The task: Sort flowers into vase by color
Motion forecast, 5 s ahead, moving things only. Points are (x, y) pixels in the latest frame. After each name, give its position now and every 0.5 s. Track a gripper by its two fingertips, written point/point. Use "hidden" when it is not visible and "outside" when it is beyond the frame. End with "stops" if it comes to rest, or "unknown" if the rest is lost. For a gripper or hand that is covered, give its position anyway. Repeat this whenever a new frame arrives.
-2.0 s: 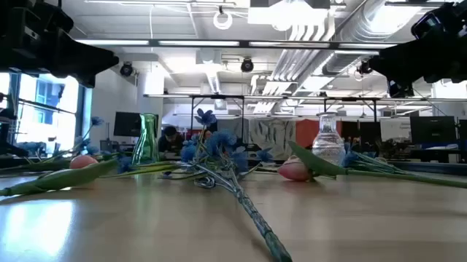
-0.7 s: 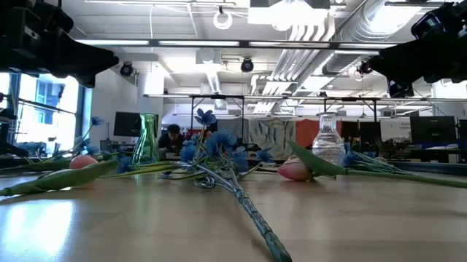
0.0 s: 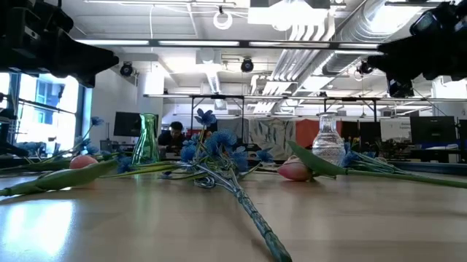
blue flower bunch: (369, 162) (369, 162) (369, 162) (369, 162) (369, 162) (376, 162) (394, 164) (394, 162) (328, 45) (315, 29) (312, 46)
clear glass vase: (328, 143) (328, 143) (328, 143) (328, 143) (328, 143) (313, 143) stops
robot's left gripper: (119, 61)/(115, 58) (119, 61)/(115, 57) (122, 63)/(120, 58) (122, 61)/(120, 57) (120, 53)/(117, 48) (120, 56)/(116, 51) (120, 56)/(116, 51) (120, 56)/(116, 51) (120, 47)/(117, 42) (120, 42)/(116, 36) (120, 41)/(116, 36)
robot's right gripper: (376, 50)/(367, 61) outside/(375, 11) (381, 111)/(388, 120) (383, 149)/(395, 150) (389, 176)/(402, 174) (439, 178)/(440, 178) outside outside (325, 52)/(326, 52) (311, 41)/(311, 41) (306, 73)/(308, 74)

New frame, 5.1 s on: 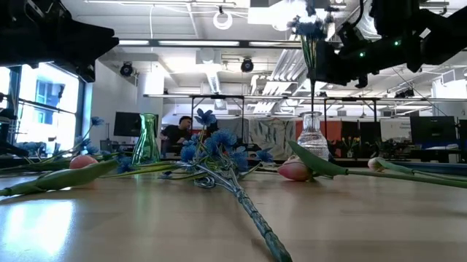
blue flower bunch: (312, 49) (315, 82) stops
blue flower bunch: (62, 155) (62, 155) (62, 155) (62, 155) (62, 155) (62, 155) (75, 145) (95, 127) (150, 11) (223, 11) (223, 14)
robot's left gripper: (120, 42)/(116, 36) (123, 55)/(121, 49) (134, 38)/(133, 35) (123, 62)/(123, 62) (44, 131)/(45, 132) (29, 155)/(39, 163) (30, 166)/(30, 167) (41, 127)/(41, 127) (161, 6)/(160, 5) outside outside
robot's right gripper: (306, 78)/(311, 80) (319, 82)/(331, 84) (337, 50)/(348, 59) (322, 70)/(324, 90) (316, 126)/(320, 135) (313, 125)/(317, 133) (314, 125)/(317, 133) (314, 126)/(318, 134) (304, 90)/(302, 105) (230, 14)/(233, 34) outside

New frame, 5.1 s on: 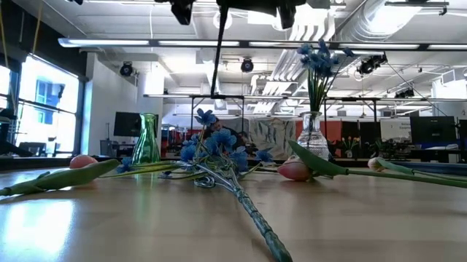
blue flower bunch: (223, 15) (288, 16) (319, 23) (310, 38) (304, 47) (298, 69) (301, 69) (321, 71) (326, 72) (332, 73) (331, 73)
robot's left gripper: outside (194, 53)/(195, 50) (168, 77)/(169, 78) (166, 74)/(168, 74) stops
robot's right gripper: outside (295, 37)/(296, 38) (313, 36)/(313, 36) (305, 68)/(305, 68) (302, 82)/(306, 83) (313, 99)/(324, 103) (324, 98)/(329, 108) (311, 78)/(323, 82) (335, 71)/(348, 73) (356, 51)/(369, 55) (362, 61)/(371, 67)

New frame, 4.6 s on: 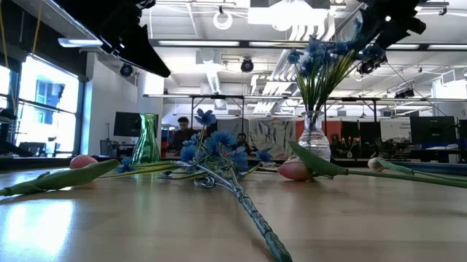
robot's right gripper: (358, 52)/(370, 57) (359, 58)/(371, 63) (377, 54)/(385, 63) (356, 83)/(362, 94) (326, 82)/(333, 85) (329, 72)/(333, 73) (349, 46)/(359, 50) (344, 56)/(351, 59) (347, 56)/(360, 60) (344, 17)/(356, 25) outside

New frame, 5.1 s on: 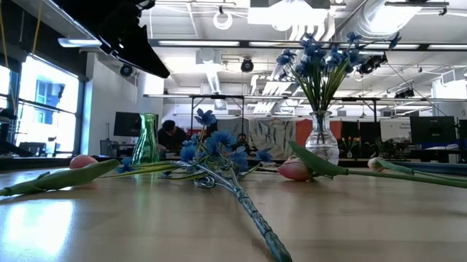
pink tulip: (60, 177) (60, 177) (60, 177) (60, 177) (60, 177) (60, 177) (61, 177) (62, 176) (64, 176) (69, 174) (74, 172)
robot's left gripper: (166, 75)/(168, 75) (162, 77)/(163, 78) (163, 87)/(164, 89) (165, 87)/(166, 89) (164, 87)/(166, 89) (115, 97)/(116, 99) (49, 109)/(45, 101) (17, 147)/(29, 128) (27, 183)/(44, 170) (42, 188)/(46, 185) (57, 150)/(61, 148)
robot's right gripper: outside (406, 29)/(406, 29) (347, 91)/(347, 91) (335, 84)/(335, 84) (340, 78)/(340, 78) (371, 90)/(371, 90) (328, 104)/(328, 104) (327, 131)/(327, 132) (331, 149)/(331, 149) (332, 153)/(332, 153) (333, 153)/(333, 153)

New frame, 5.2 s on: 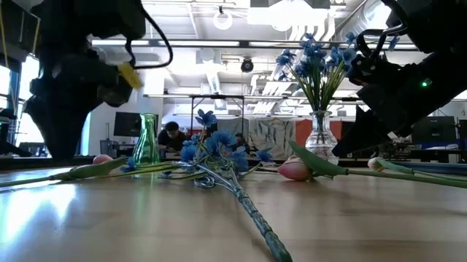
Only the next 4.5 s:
pink tulip: (76, 171) (85, 157) (95, 142) (102, 134) (98, 151) (95, 168) (120, 131) (153, 65) (163, 27) (159, 29)
robot's left gripper: (57, 159)/(64, 158) (44, 180)/(48, 181) (85, 132)/(85, 132) (85, 147)/(85, 147) (68, 159)/(72, 156) (55, 179)/(58, 179) (104, 135)/(104, 135) (187, 49)/(187, 49) (162, 37)/(162, 37) (159, 48)/(159, 48)
robot's right gripper: (333, 153)/(333, 153) (333, 153)/(333, 153) (334, 153)/(334, 153) (331, 151)/(331, 151) (328, 150)/(328, 150) (325, 150)/(325, 150) (319, 145)/(319, 145) (303, 122)/(303, 122) (298, 121)/(298, 121) (295, 122)/(295, 122)

